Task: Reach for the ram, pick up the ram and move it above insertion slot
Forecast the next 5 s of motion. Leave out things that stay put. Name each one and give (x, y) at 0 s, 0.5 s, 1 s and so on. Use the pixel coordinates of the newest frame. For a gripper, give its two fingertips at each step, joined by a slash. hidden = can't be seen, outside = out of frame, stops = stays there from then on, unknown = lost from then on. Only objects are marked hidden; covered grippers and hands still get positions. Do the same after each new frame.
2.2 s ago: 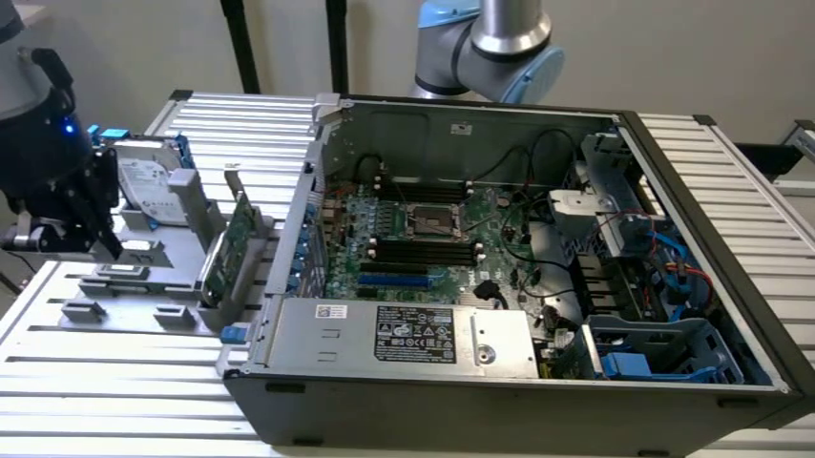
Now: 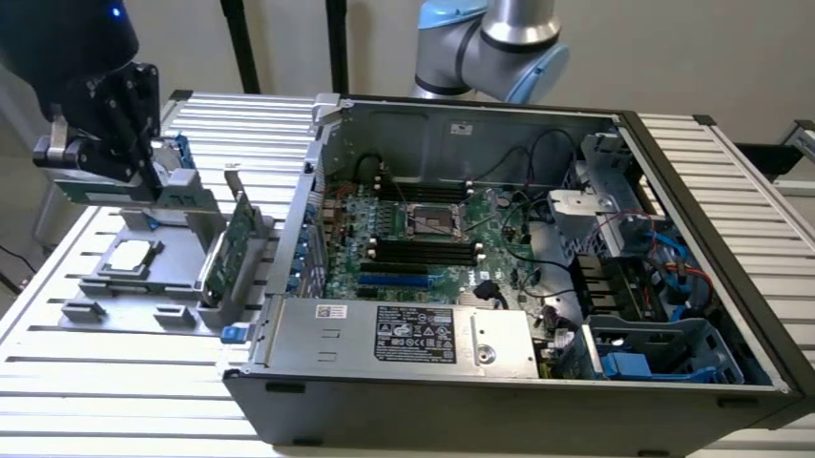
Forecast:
green RAM stick: (136, 193) (159, 191) (182, 189) (205, 187) (226, 185) (246, 182) (266, 180) (283, 180) (300, 180) (316, 180) (333, 181)
gripper: (160, 196)/(158, 199) (183, 192)/(182, 195) (206, 189)/(205, 192) (229, 186)/(228, 189) (251, 184)/(250, 187) (272, 182)/(271, 185) (292, 180)/(291, 183) (310, 180)/(309, 183) (327, 180)/(327, 183) (343, 180)/(342, 184) (358, 181)/(357, 184)

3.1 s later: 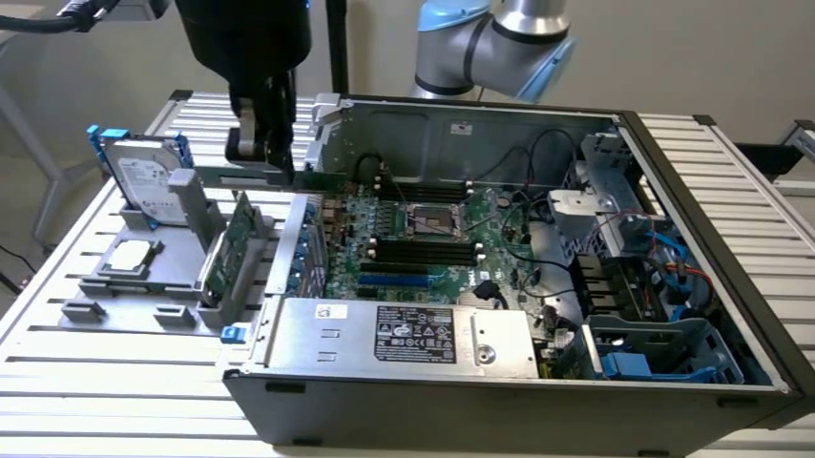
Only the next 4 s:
green RAM stick: (270, 179) (286, 180) (303, 180) (320, 180) (336, 181) (352, 181) (368, 182) (384, 183) (400, 183)
gripper: (296, 180)/(295, 183) (313, 180)/(313, 183) (330, 180)/(330, 183) (346, 181)/(345, 184) (361, 181)/(361, 184) (375, 182)/(375, 185) (390, 182)/(390, 185) (404, 183)/(405, 186) (420, 184)/(420, 186)

